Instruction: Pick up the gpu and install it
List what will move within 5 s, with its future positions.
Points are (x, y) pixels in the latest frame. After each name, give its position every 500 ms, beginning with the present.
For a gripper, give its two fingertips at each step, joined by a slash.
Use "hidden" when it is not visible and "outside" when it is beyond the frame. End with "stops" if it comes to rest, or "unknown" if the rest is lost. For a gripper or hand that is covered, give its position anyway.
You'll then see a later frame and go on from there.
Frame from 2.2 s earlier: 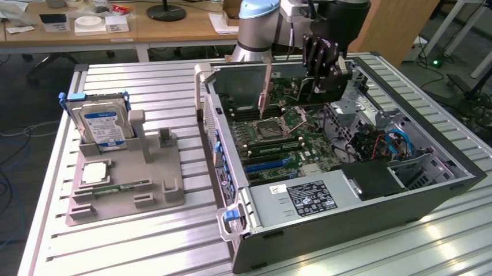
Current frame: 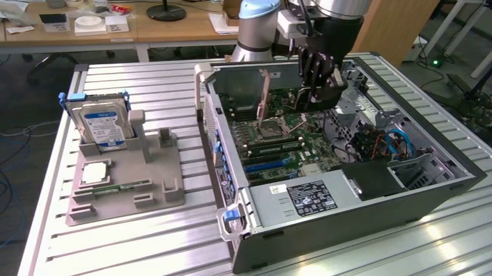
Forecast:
graphics card: (302, 97) (300, 100) (298, 104) (296, 108) (294, 111) (292, 113) (290, 115) (289, 117) (287, 120) (285, 123) (283, 127)
gripper: (305, 103)/(308, 109) (304, 107)/(307, 113) (302, 110)/(306, 116) (300, 114)/(304, 120) (296, 117)/(299, 123) (295, 119)/(298, 125) (293, 120)/(296, 126) (292, 122)/(295, 128) (292, 125)/(295, 131) (289, 129)/(292, 135) (286, 132)/(289, 138)

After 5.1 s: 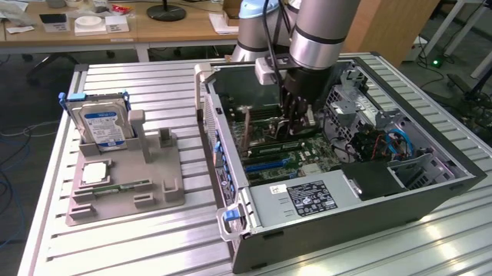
graphics card: (282, 128) (280, 132) (277, 136) (275, 138) (274, 140) (273, 142) (271, 145) (270, 147) stops
gripper: (286, 133)/(288, 139) (285, 137)/(288, 143) (282, 140)/(285, 147) (279, 142)/(282, 149) (279, 144)/(281, 150) (276, 145)/(279, 152) (275, 148)/(278, 155) (274, 150)/(276, 157) (274, 152)/(276, 159) stops

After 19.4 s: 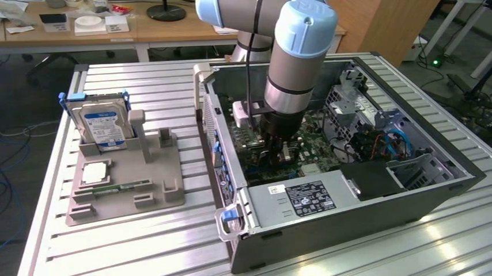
gripper: (266, 161)/(268, 168) (265, 161)/(268, 168) (266, 158)/(269, 167) (267, 153)/(271, 162) (269, 147)/(273, 156) (270, 143)/(274, 152) (272, 147)/(272, 148) stops

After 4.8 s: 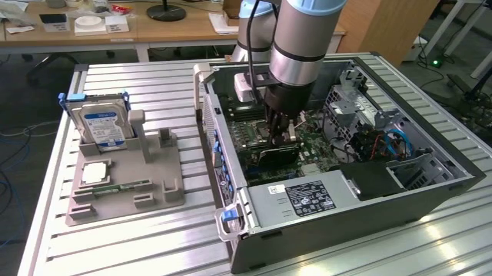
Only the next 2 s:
gripper: (272, 147)/(272, 148) (268, 148)/(268, 148) (264, 149)/(264, 149) (260, 149)/(260, 150) (256, 150)/(256, 150)

